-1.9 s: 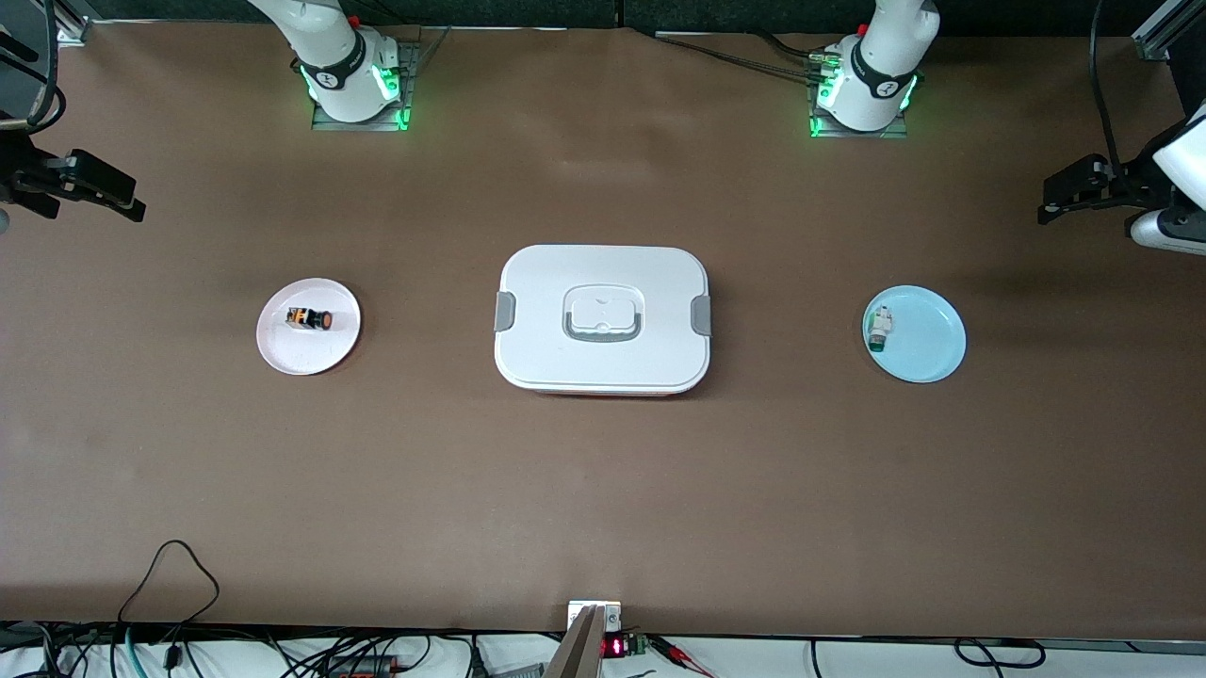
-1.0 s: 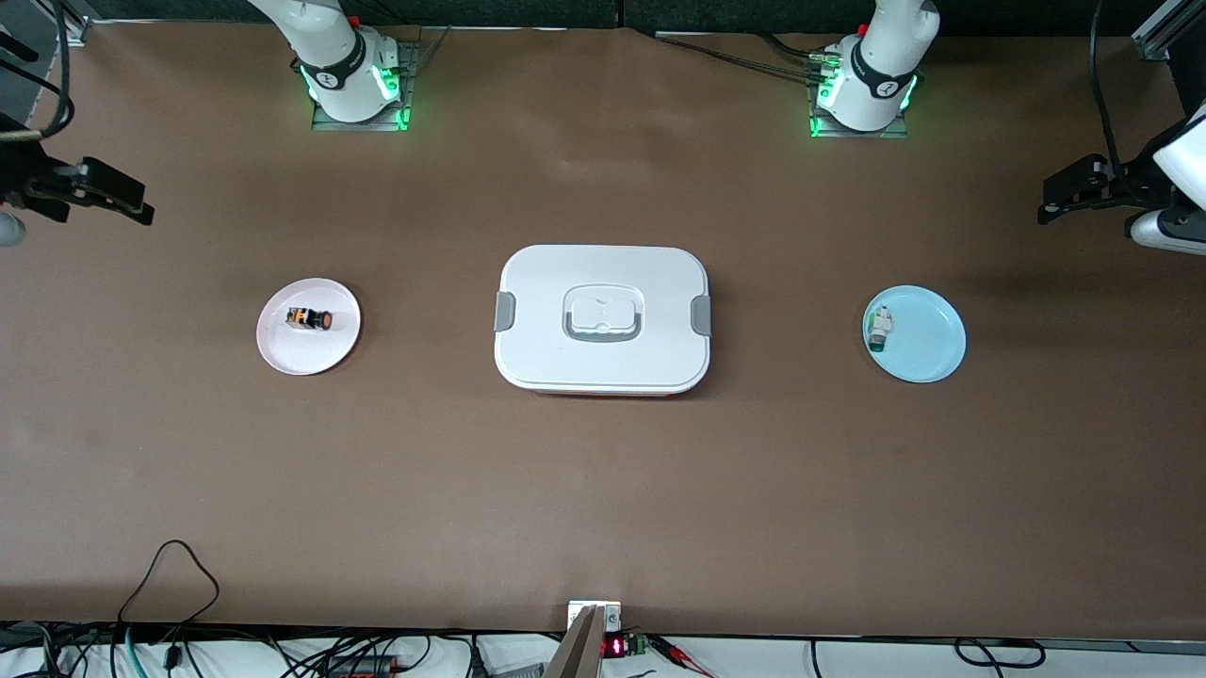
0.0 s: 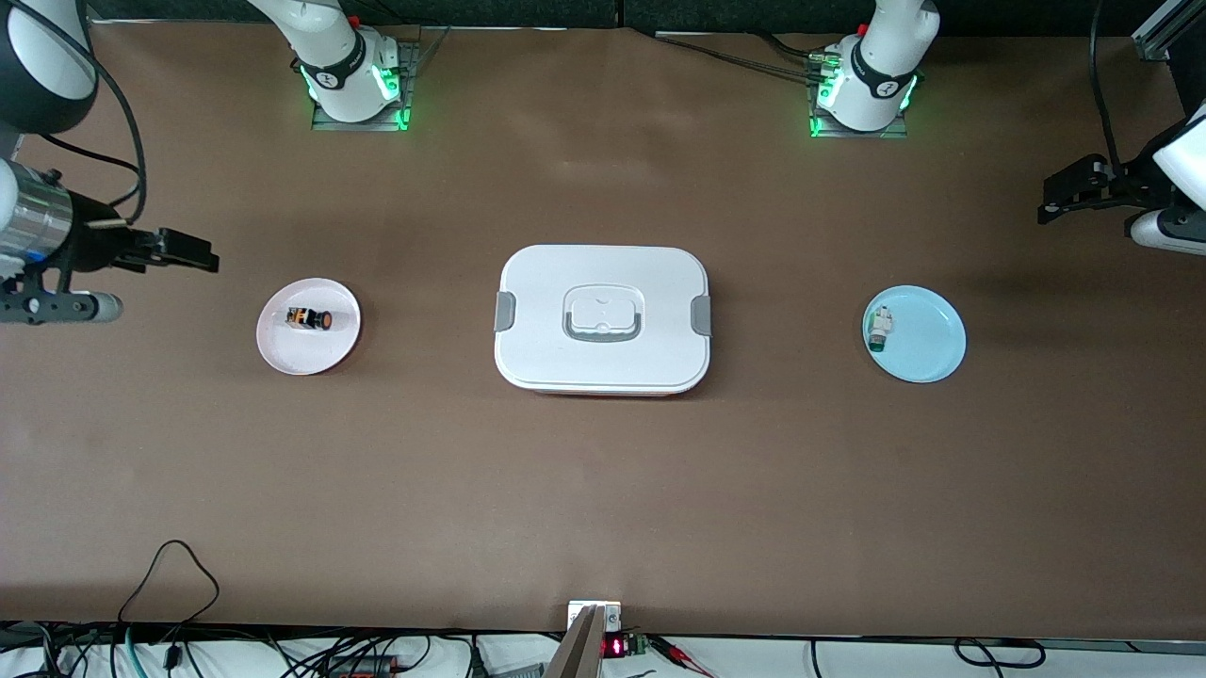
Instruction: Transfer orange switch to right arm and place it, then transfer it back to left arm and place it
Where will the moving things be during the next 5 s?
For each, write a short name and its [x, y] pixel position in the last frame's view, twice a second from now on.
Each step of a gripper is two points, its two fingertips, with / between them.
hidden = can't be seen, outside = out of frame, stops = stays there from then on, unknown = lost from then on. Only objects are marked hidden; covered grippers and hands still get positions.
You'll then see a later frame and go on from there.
robot's right gripper: [146, 265]/[212, 265] [196, 296]/[261, 295] [226, 318]/[285, 319] [251, 312]/[304, 313] [272, 312]/[322, 311] [279, 319]/[326, 319] [275, 317]/[322, 318] [279, 315]/[326, 316] [282, 316]/[325, 317] [287, 320]/[322, 317] [272, 328]/[311, 321]

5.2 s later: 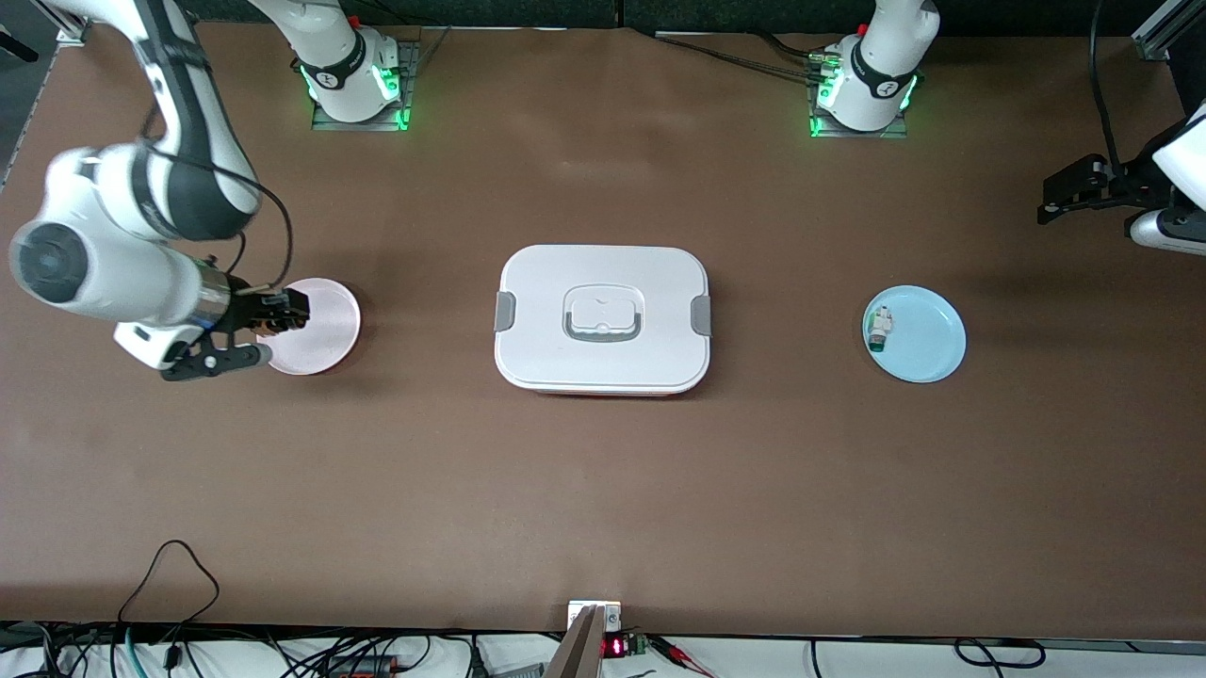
orange and black switch: [284, 313] [281, 289] [320, 277] [407, 246] [468, 226] [514, 215] [561, 219] [607, 227] [654, 235] stops
robot's left gripper: [1041, 218]/[1121, 231] [1041, 218]/[1121, 231] [1040, 218]/[1120, 231] [1037, 218]/[1116, 231] [1022, 200]/[1099, 215] [913, 136]/[967, 167] [867, 169]/[887, 187] [799, 214]/[806, 215] [718, 245]/[724, 234] [676, 267]/[684, 252] [649, 260]/[656, 243]
robot's right gripper: [259, 322]/[301, 314] [247, 300]/[295, 286] [298, 296]/[344, 268] [398, 274]/[428, 223] [473, 261]/[485, 201] [519, 253]/[520, 191] [593, 250]/[589, 187] [650, 253]/[652, 191] [663, 270]/[671, 209] stops

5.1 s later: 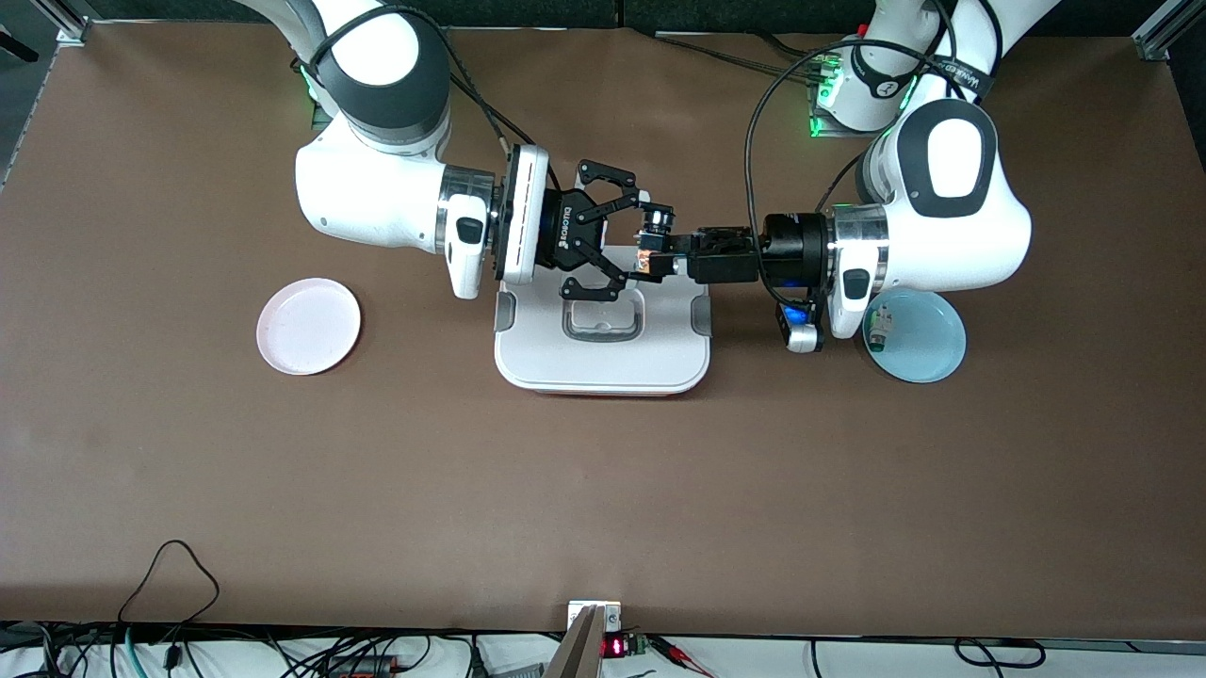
orange and black switch: [656, 241] [656, 241] [656, 241] [656, 241] [656, 241] [689, 233] [734, 221] [781, 212] hidden hidden hidden
robot's left gripper: [649, 263]/[655, 247] [645, 266]/[650, 252] [643, 264]/[646, 256] [644, 264]/[646, 256] [644, 261]/[646, 253] [655, 254]/[660, 248] [692, 228]/[701, 229] [766, 214]/[776, 225] [841, 231]/[850, 248] [904, 277]/[907, 296] [940, 315]/[939, 333]
robot's right gripper: [660, 276]/[670, 216] [660, 277]/[670, 216] [661, 276]/[671, 216] [661, 276]/[671, 215] [659, 279]/[672, 199] [652, 285]/[665, 205] [529, 338]/[548, 259] [395, 334]/[424, 272] [343, 279]/[387, 262] [197, 241]/[269, 242] [97, 247]/[173, 260]

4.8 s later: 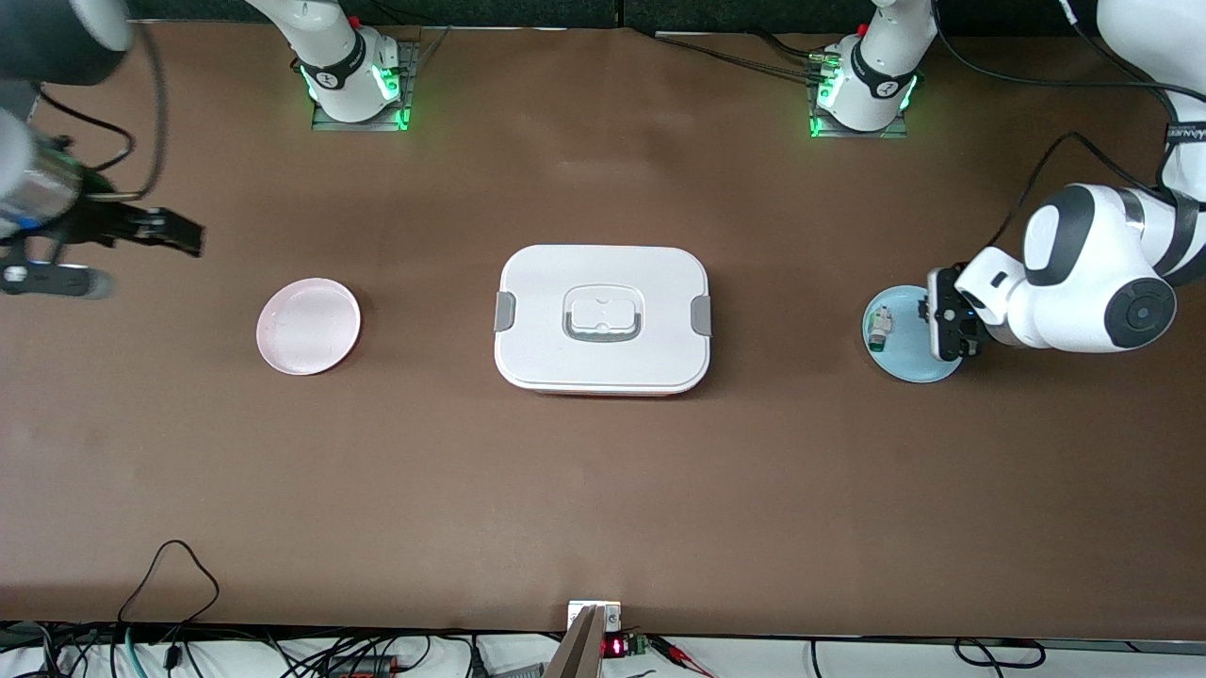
robot's left gripper: [930, 300]/[931, 319] [932, 321]/[932, 339] [918, 331]/[918, 348] [920, 336]/[920, 353] [920, 333]/[920, 355] [935, 321]/[938, 369] [976, 314]/[995, 366] [980, 276]/[1024, 316] [1013, 230]/[1077, 261] [1027, 195]/[1095, 213] [985, 185]/[1059, 194]
robot's right gripper: [112, 239]/[190, 249] [95, 260]/[166, 271] [106, 236]/[176, 242] [90, 227]/[162, 233] [78, 227]/[153, 233] [82, 224]/[157, 228] [79, 223]/[154, 227] [77, 223]/[153, 226] [68, 218]/[146, 222] stops

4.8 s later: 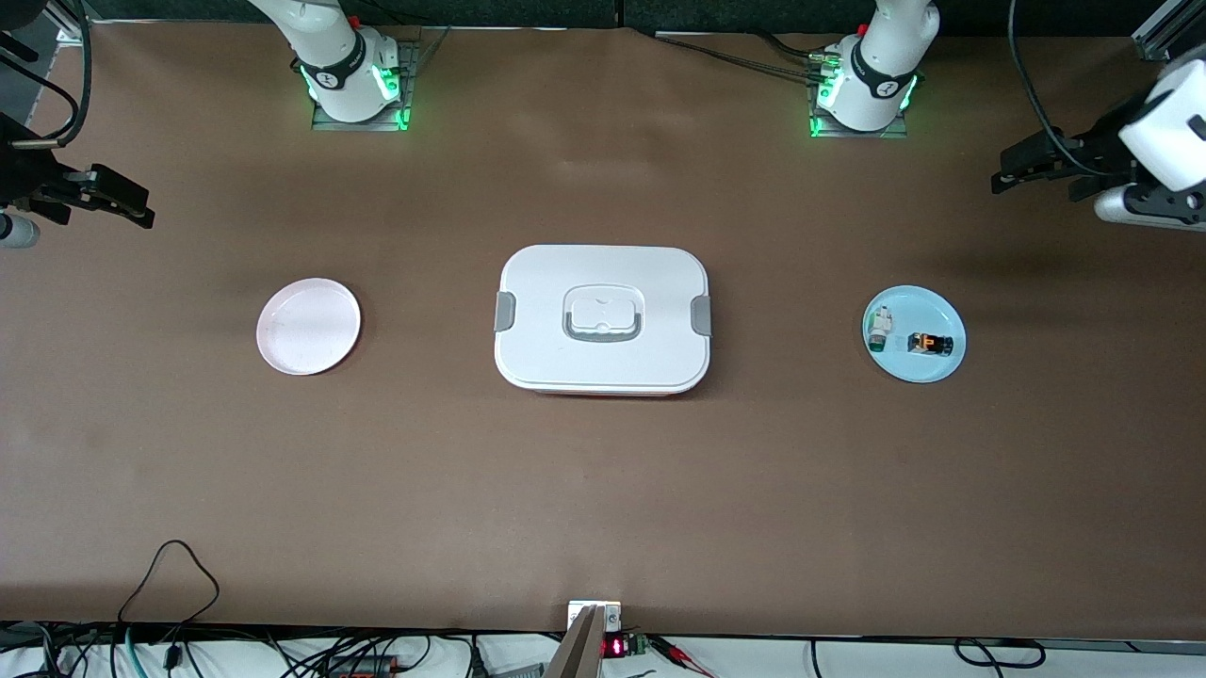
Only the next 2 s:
robot's left gripper: [994, 187]/[1065, 195] [993, 190]/[1071, 199] [1023, 177]/[1105, 189] [1017, 184]/[1100, 196] [1012, 198]/[1092, 205]

